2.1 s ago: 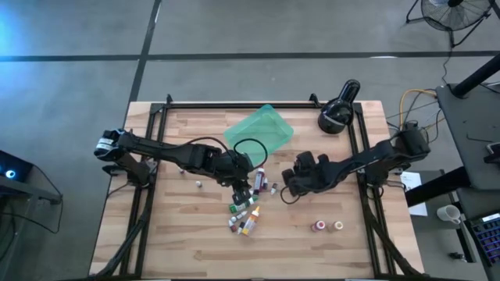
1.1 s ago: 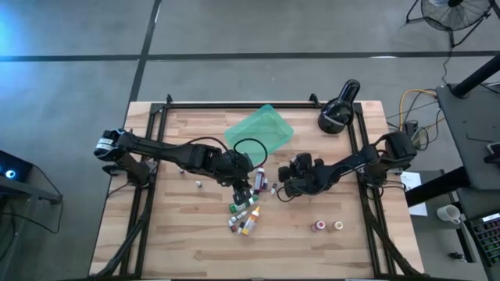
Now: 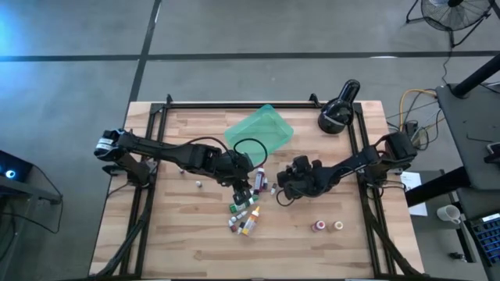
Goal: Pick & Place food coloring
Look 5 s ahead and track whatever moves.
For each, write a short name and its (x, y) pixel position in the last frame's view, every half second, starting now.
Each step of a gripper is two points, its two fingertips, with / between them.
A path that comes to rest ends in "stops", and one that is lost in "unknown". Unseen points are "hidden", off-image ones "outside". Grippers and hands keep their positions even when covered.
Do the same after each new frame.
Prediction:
robot's left gripper: (248, 179)/(251, 186) (248, 180)/(251, 187) (247, 190)/(249, 197) (243, 192)/(245, 200) (232, 181)/(235, 188) (216, 167)/(220, 174) (202, 164)/(206, 169) (201, 172)/(205, 176) stops
robot's right gripper: (287, 166)/(293, 164) (284, 167)/(292, 164) (284, 173)/(292, 165) (279, 194)/(275, 183) (280, 191)/(273, 183) (279, 196)/(271, 189) (277, 195)/(269, 189) (276, 193)/(271, 189) (276, 193)/(272, 190) (275, 192)/(273, 190) (264, 190)/(264, 187)

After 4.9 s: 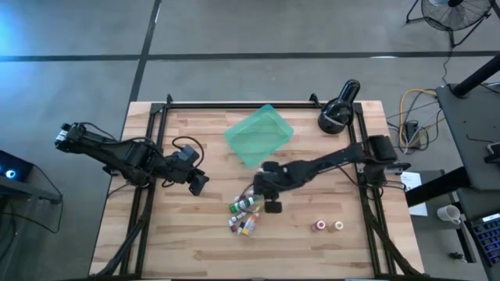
robot's right gripper: (262, 192)/(262, 189) (271, 181)/(272, 179) (278, 182)/(280, 180) (278, 180)/(280, 179) (277, 179)/(278, 177) (275, 181)/(277, 179) (277, 176)/(279, 173) (274, 193)/(274, 191) (258, 184)/(259, 182) (286, 195)/(288, 191) (288, 189)/(292, 183)

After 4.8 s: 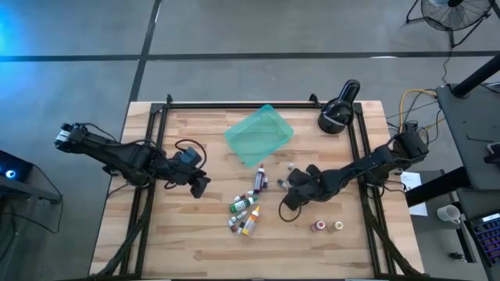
small white-capped bottle: (282, 183) (282, 183) (282, 183) (282, 183) (282, 183) hidden hidden hidden hidden hidden (329, 202)
robot's right gripper: (289, 189)/(293, 183) (283, 191)/(286, 185) (283, 189)/(287, 183) (284, 189)/(287, 184) (282, 187)/(285, 183) (283, 189)/(285, 184) (285, 188)/(286, 186) (294, 190)/(295, 188) (320, 207)/(322, 206) (330, 210)/(332, 209) (331, 210)/(334, 208)

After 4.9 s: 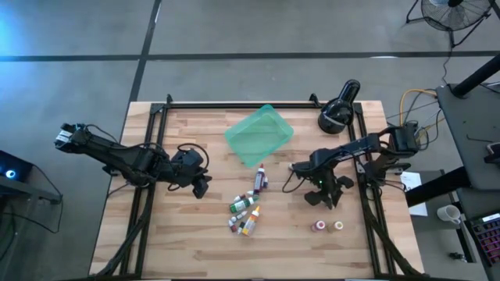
large red-capped food coloring bottle: (259, 180) (259, 180) (259, 180) (259, 180) (259, 180) (259, 180) (259, 180) (258, 179) (256, 177) (251, 175) (235, 174)
robot's left gripper: (208, 171)/(212, 176) (208, 171)/(212, 176) (208, 172)/(212, 177) (208, 173)/(212, 178) (208, 173)/(212, 178) (209, 174)/(212, 179) (208, 176)/(212, 181) (208, 176)/(212, 181) (208, 177)/(211, 182) (214, 176)/(217, 181) (221, 177)/(221, 182)
robot's right gripper: (331, 210)/(334, 208) (331, 209)/(334, 207) (325, 206)/(330, 203) (318, 194)/(324, 188) (296, 197)/(297, 188) (263, 184)/(262, 175) (256, 179)/(264, 175) (254, 176)/(262, 173) (253, 173)/(260, 170) (243, 178)/(246, 173) (229, 180)/(231, 174)

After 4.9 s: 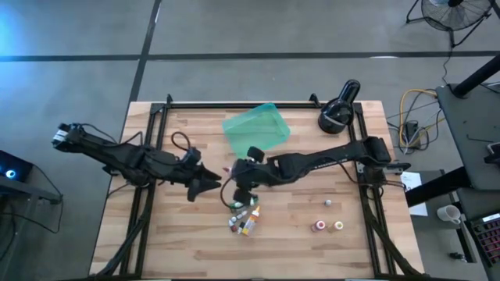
large red-capped food coloring bottle: (235, 175) (234, 173) (232, 172) (231, 178) (229, 185) (227, 190) (227, 191) (229, 206) (228, 213) (226, 216) (224, 219)
robot's left gripper: (221, 177)/(222, 183) (222, 178)/(224, 182) (225, 179)/(224, 184) (213, 164)/(213, 167) (211, 160)/(212, 162) (215, 178)/(216, 180) (205, 188)/(205, 192) (199, 198)/(199, 203) (201, 200)/(201, 205) (209, 208)/(210, 213) (216, 205)/(217, 212)
robot's right gripper: (231, 180)/(234, 174) (229, 174)/(232, 168) (230, 172)/(233, 166) (229, 176)/(232, 169) (223, 184)/(225, 178) (226, 199)/(226, 193) (224, 195)/(226, 189) (226, 213)/(228, 207) (223, 219)/(225, 213) (219, 223)/(220, 216) (219, 222)/(221, 216)

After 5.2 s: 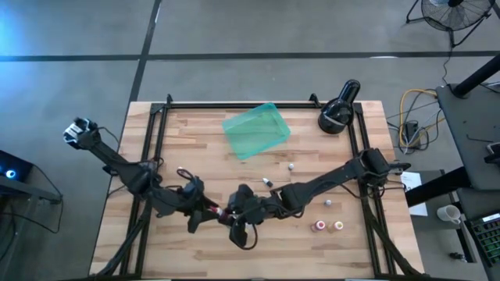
large red-capped food coloring bottle: (222, 215) (221, 213) (221, 212) (216, 212) (207, 214) (188, 219) stops
robot's left gripper: (219, 208)/(221, 215) (220, 209)/(221, 215) (220, 210)/(221, 214) (214, 205)/(216, 209) (202, 210)/(204, 214) (186, 208)/(188, 212) (183, 208)/(186, 212) (183, 212)/(186, 217) (185, 215)/(188, 219) (185, 215)/(190, 223) (184, 215)/(190, 224)
robot's right gripper: (219, 221)/(221, 214) (219, 219)/(221, 213) (219, 220)/(221, 212) (227, 220)/(232, 210) (230, 219)/(235, 209) (230, 218)/(235, 209) (228, 211)/(234, 202) stops

